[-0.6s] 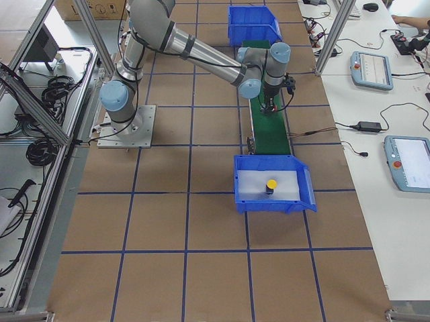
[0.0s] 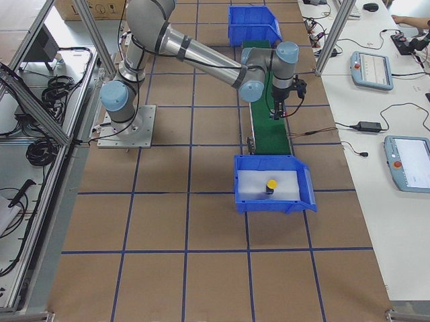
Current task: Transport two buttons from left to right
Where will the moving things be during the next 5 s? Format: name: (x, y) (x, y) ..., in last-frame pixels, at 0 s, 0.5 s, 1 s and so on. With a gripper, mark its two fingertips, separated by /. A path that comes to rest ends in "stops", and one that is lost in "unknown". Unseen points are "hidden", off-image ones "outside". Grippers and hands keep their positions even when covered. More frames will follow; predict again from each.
red push button: (277, 114) (277, 138) (276, 161) (272, 174) (270, 173) stops
robot gripper: (277, 117)/(276, 112) (276, 141)/(276, 136) (276, 165)/(275, 159) (272, 178)/(271, 172) (269, 171)/(268, 164) (267, 162)/(266, 155) (248, 134)/(247, 127) (239, 103)/(239, 96) (240, 73)/(239, 67) (239, 60)/(239, 55) (240, 53)/(239, 48)

